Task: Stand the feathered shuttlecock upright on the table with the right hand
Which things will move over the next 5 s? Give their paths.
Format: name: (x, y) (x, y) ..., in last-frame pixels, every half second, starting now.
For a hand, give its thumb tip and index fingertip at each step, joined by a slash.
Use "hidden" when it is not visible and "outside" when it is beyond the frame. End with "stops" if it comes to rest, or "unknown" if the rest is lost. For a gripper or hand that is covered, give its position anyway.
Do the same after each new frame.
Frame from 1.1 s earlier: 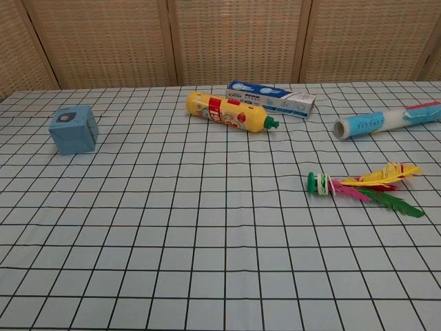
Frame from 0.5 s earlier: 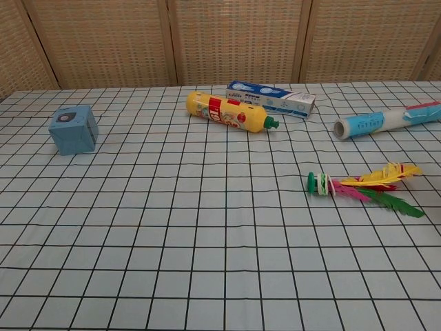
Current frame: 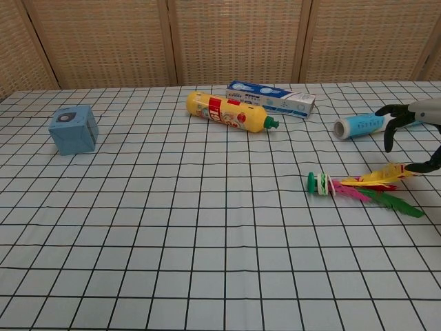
colorful feathered shuttlecock: (365, 186) (365, 188) (365, 188) (366, 186) (364, 183) (349, 153) (335, 146) (324, 144) (314, 146) stops
right robot hand: (406, 168)/(388, 151) (412, 179)/(397, 168) (407, 183)/(391, 168) (406, 177)/(399, 165) (400, 173)/(392, 158) (378, 136)/(363, 114) (351, 121)/(332, 99) (337, 119)/(296, 79) (334, 121)/(260, 52) outside outside

